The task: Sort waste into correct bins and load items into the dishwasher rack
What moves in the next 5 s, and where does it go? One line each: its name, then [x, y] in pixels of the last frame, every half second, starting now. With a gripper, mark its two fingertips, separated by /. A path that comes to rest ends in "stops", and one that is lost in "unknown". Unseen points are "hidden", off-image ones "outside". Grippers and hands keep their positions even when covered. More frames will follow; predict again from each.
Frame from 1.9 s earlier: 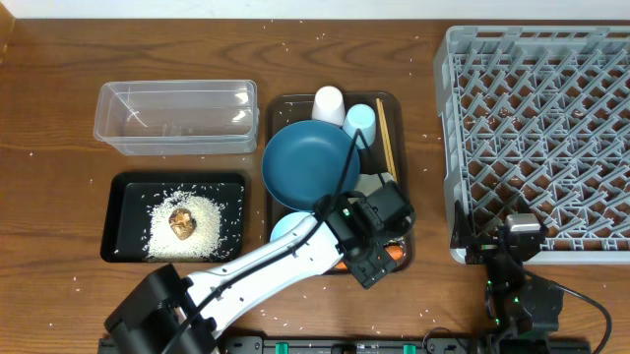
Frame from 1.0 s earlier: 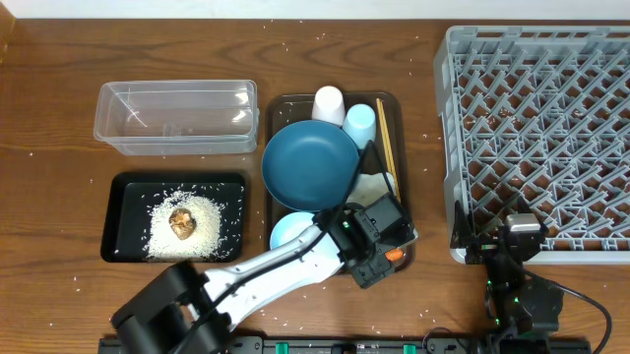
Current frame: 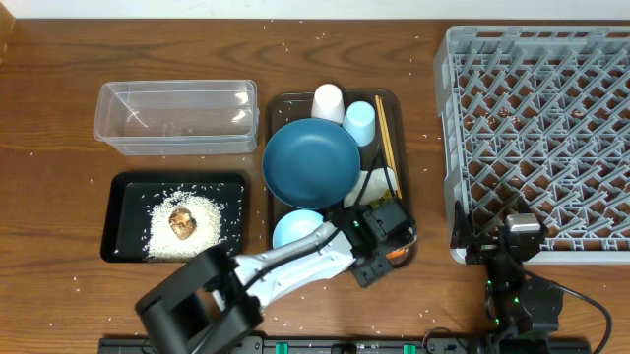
robot's left gripper: [361, 248]/[376, 273] [365, 245]/[380, 269] [365, 247]/[379, 268] [363, 245]/[376, 265] [357, 247]/[370, 266] [357, 252]/[367, 265] [366, 244]/[376, 257] [365, 247]/[375, 260] [363, 248]/[376, 264] [366, 251]/[373, 261] [368, 249]/[374, 257]

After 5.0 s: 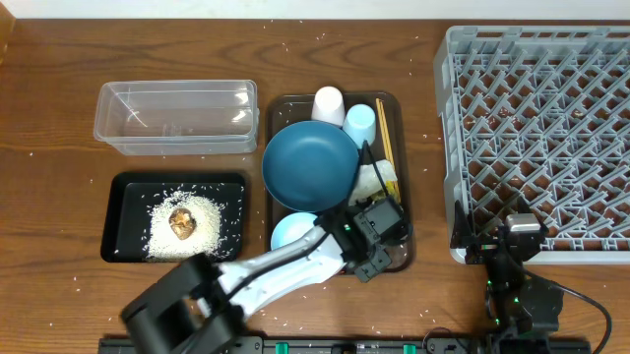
orange carrot: hidden hidden hidden [206, 185] [172, 216] [171, 211] [180, 205] [193, 203] stops
robot's left gripper: [368, 249]/[374, 257] [369, 247]/[375, 254] [316, 203]/[323, 208] [201, 183]/[210, 181] [170, 221]/[176, 215] [169, 215]/[174, 208] [165, 210]/[174, 198] [174, 212]/[183, 200] [199, 196]/[217, 178] [251, 188]/[277, 184] [340, 193]/[387, 212]

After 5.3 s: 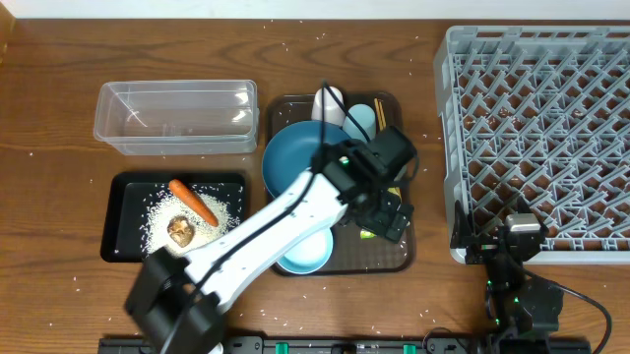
yellow-green foil wrapper: [383, 209] [383, 209] [383, 209] [383, 209] [383, 211] [382, 218] [380, 227] [385, 234] [392, 242] [389, 234] [337, 180]
robot's left gripper: [351, 208]/[398, 229] [360, 223]/[407, 233] [365, 226]/[410, 220] [359, 223]/[403, 213] [353, 228]/[395, 216] [365, 231]/[378, 227] [369, 238]/[370, 238] [378, 240]/[379, 239] [380, 252]/[382, 252] [380, 250]/[382, 250] [337, 186]/[338, 186]

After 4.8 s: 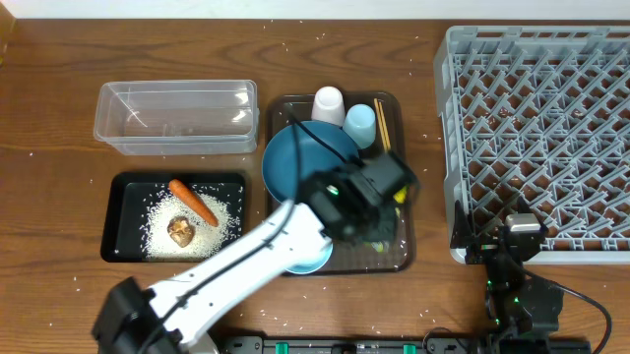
yellow-green foil wrapper: [389, 218] [259, 123] [184, 94] [190, 104] [197, 113] [202, 121] stops
robot's left gripper: [374, 226]/[375, 226] [250, 137]/[251, 137] [185, 111]/[186, 109] [190, 136]/[205, 96] [237, 132]/[254, 93] [338, 191]/[383, 188] [350, 204]/[392, 216] [355, 206]/[390, 225] [359, 202]/[391, 223] [359, 209]/[389, 230] [373, 224]/[392, 237]

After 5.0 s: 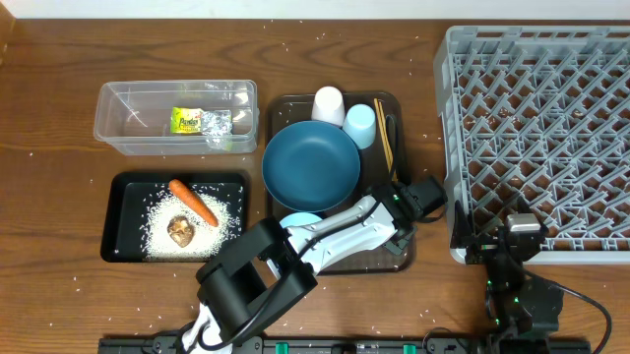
robot's left gripper: [373, 224]/[392, 237] [382, 232]/[383, 233] [390, 200]/[391, 200] [248, 88]/[249, 88] [177, 102]/[201, 76] [184, 121]/[216, 87] [164, 207]/[205, 168] [167, 284]/[209, 244] [167, 285]/[209, 245] [168, 258]/[213, 228] [195, 198]/[242, 199]

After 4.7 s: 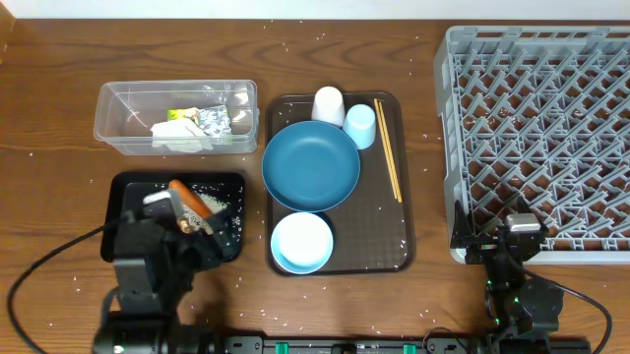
robot's left gripper: [182, 225]/[229, 211] [199, 203]/[245, 206] [186, 200]/[235, 202] [182, 201]/[231, 201] stops
robot's right gripper: [459, 202]/[513, 198] [459, 202]/[513, 198] [459, 202]/[513, 198] [459, 202]/[513, 198] [459, 202]/[513, 198] [444, 206]/[491, 197] [419, 238]/[431, 214] [443, 223]/[460, 187] [426, 140]/[467, 130] [371, 159]/[419, 146] [370, 184]/[393, 177]

